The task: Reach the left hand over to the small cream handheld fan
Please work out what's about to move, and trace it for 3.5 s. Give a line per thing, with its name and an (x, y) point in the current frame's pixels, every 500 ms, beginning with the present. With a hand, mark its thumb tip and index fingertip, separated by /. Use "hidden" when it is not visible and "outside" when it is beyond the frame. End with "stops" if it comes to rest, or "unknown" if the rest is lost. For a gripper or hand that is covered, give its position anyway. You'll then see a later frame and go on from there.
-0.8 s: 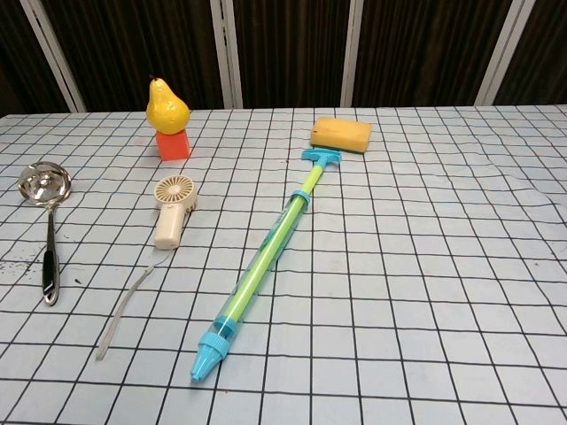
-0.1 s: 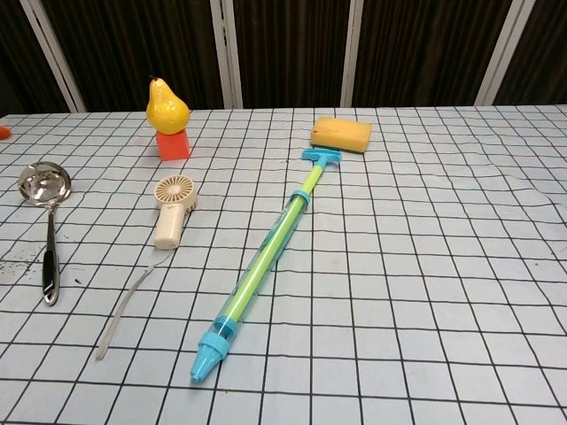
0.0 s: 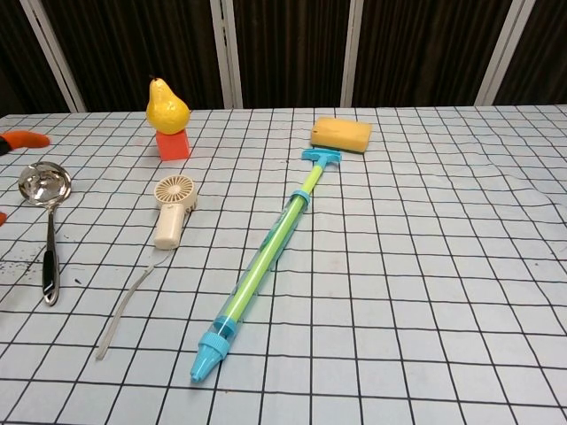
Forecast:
left robot hand: (4, 217)/(49, 141) (115, 234)/(152, 181) (127, 245)/(164, 194) (133, 249)/(168, 199) (135, 251)/(169, 203) (138, 253)/(172, 205) (139, 251)/(171, 203) (121, 215)/(150, 148)

